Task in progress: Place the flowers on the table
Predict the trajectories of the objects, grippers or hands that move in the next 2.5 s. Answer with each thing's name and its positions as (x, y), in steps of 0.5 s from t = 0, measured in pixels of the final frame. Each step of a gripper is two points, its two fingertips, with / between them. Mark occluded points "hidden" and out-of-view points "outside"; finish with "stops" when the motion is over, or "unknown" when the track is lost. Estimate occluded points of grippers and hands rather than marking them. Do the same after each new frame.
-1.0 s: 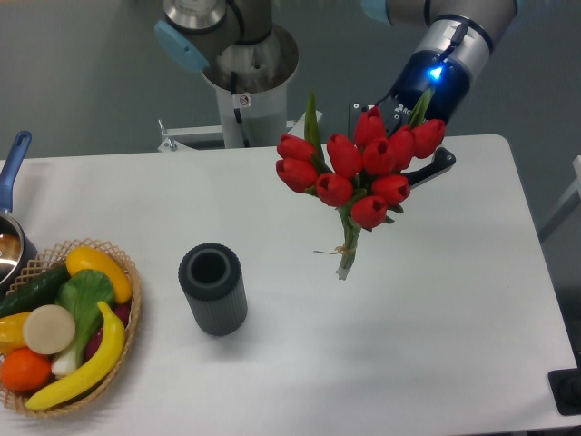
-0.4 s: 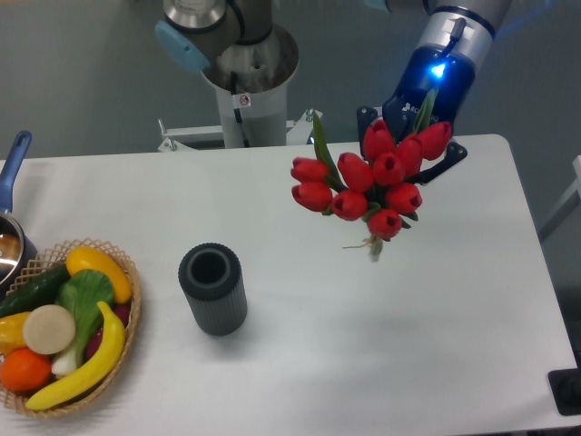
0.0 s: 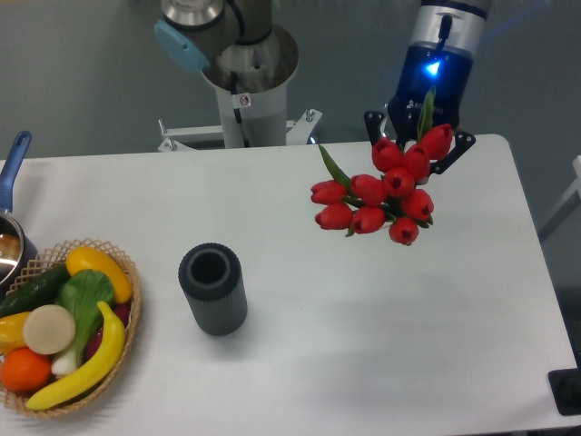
red tulip bouquet: (383, 192) (389, 216) (380, 256) (368, 279) (367, 305) (368, 310)
gripper: (412, 200)/(390, 195) (418, 206)/(399, 203) (404, 248)/(389, 241) (387, 272)/(373, 264) (393, 284)/(367, 269) (438, 283)/(389, 260)

